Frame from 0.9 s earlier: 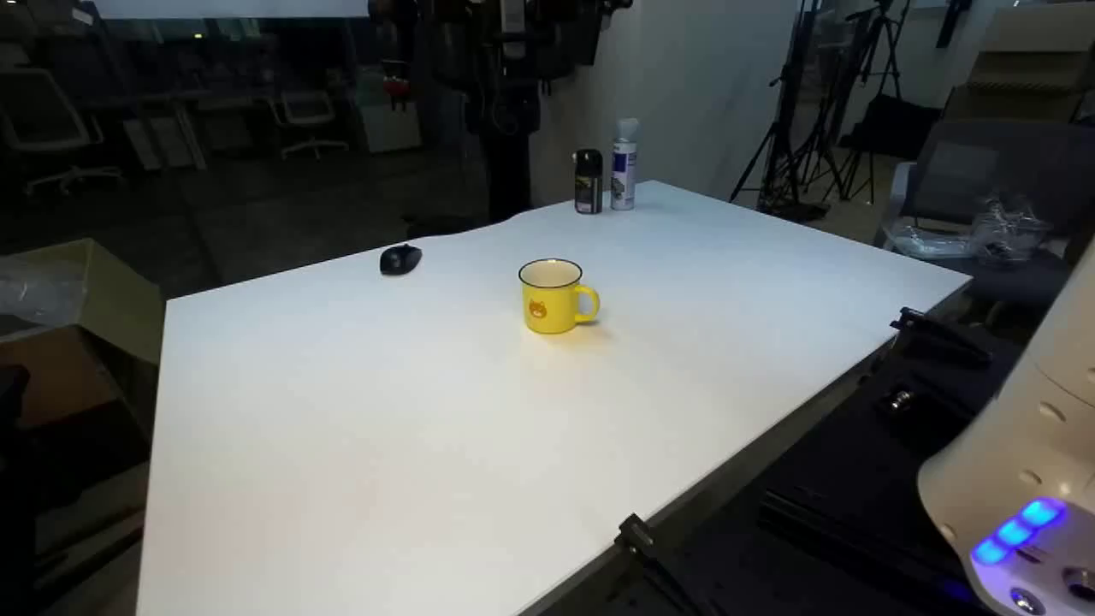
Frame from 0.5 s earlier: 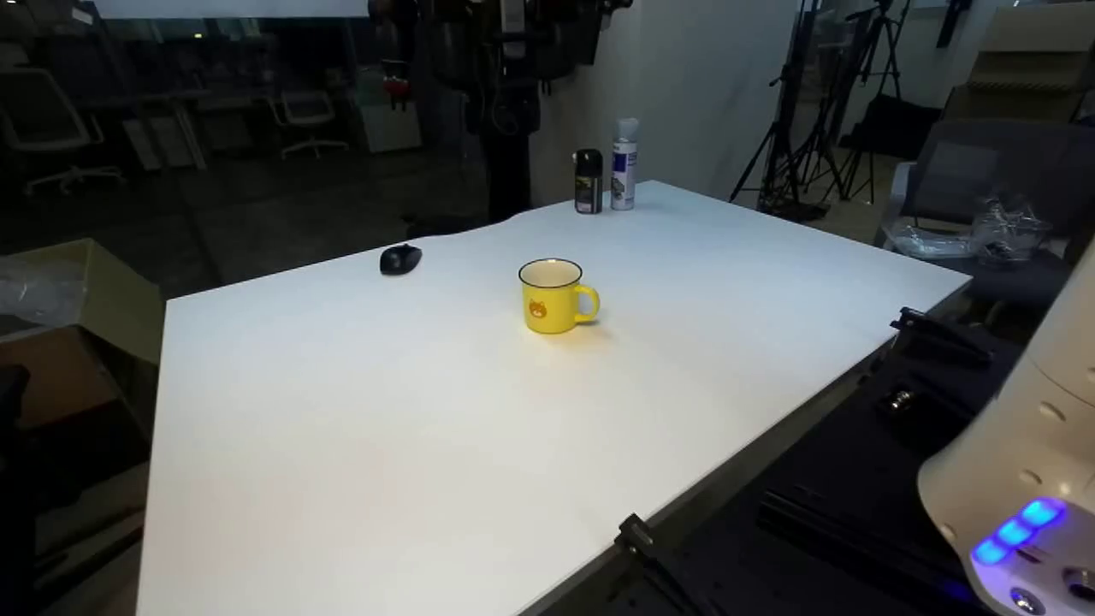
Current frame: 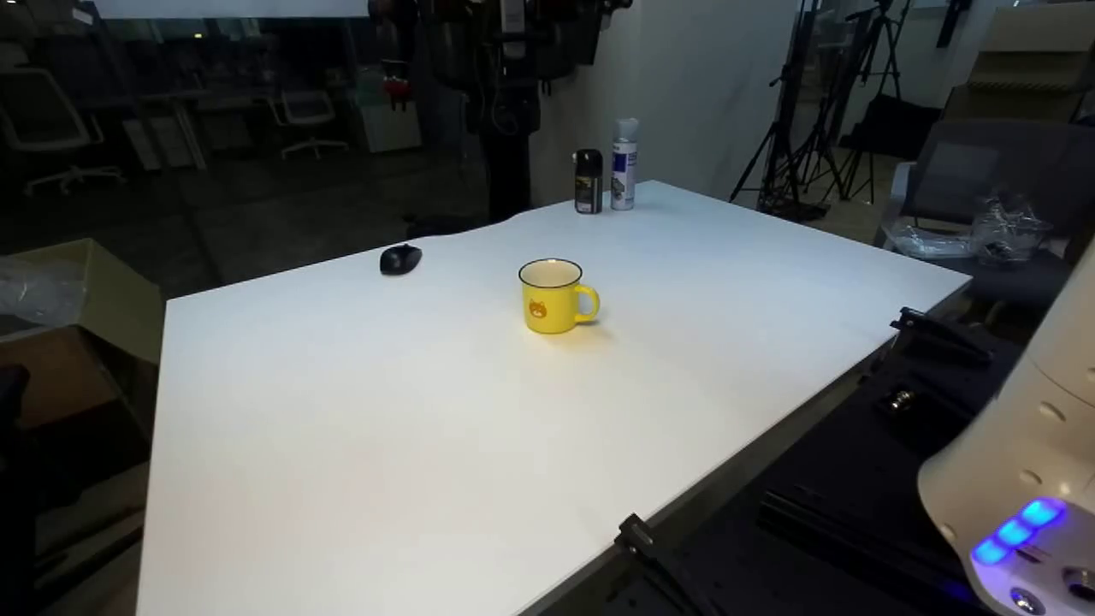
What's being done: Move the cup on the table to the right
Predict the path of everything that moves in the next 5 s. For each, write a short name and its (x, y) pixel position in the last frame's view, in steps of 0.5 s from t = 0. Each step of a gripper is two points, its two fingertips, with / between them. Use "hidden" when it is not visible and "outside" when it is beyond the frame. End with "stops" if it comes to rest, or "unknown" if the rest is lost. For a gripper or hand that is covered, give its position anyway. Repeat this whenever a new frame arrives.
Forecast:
black two-finger gripper: (512, 70)/(587, 62) (529, 78)/(606, 68) (579, 122)/(655, 112) (603, 149)/(677, 138) (602, 180)/(670, 164) (595, 215)/(654, 193) (578, 228)/(628, 204) (551, 244)/(600, 218) (549, 260)/(592, 229) (559, 267)/(596, 238) (569, 275)/(599, 248)

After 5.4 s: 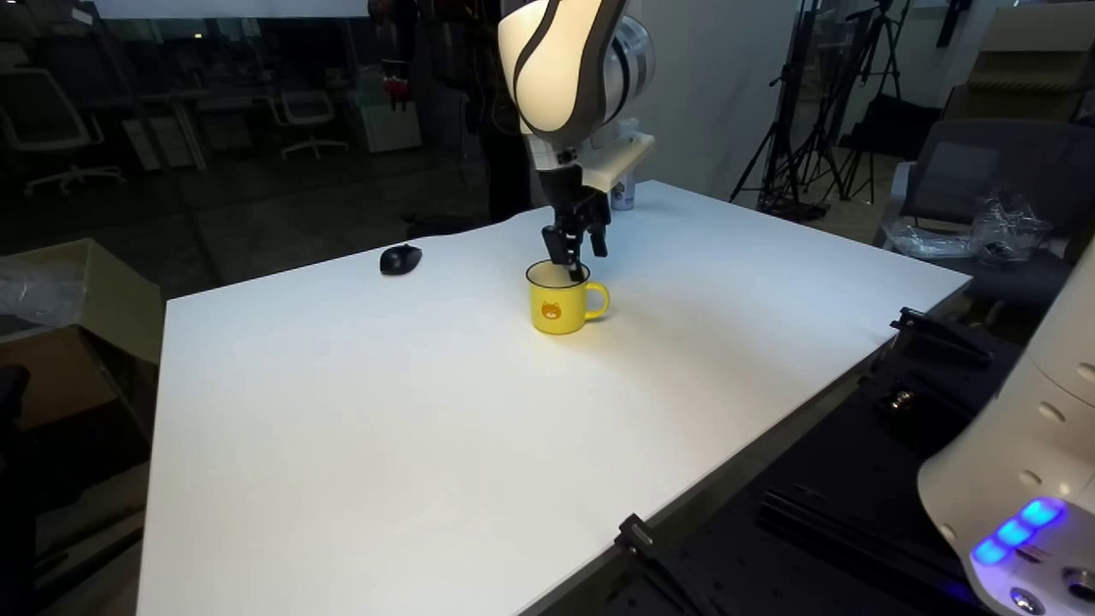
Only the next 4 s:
yellow mug: (561, 296) (574, 297) (573, 296) (574, 296) (587, 293) (634, 281) (649, 275) (656, 269) (663, 264)
black two-finger gripper: (577, 281)/(602, 255) (585, 278)/(595, 268) (582, 275)/(589, 269) (583, 275)/(590, 268) (597, 270)/(604, 265) (647, 263)/(654, 260) (660, 259)/(672, 254) (663, 254)/(683, 248) (667, 250)/(693, 242)

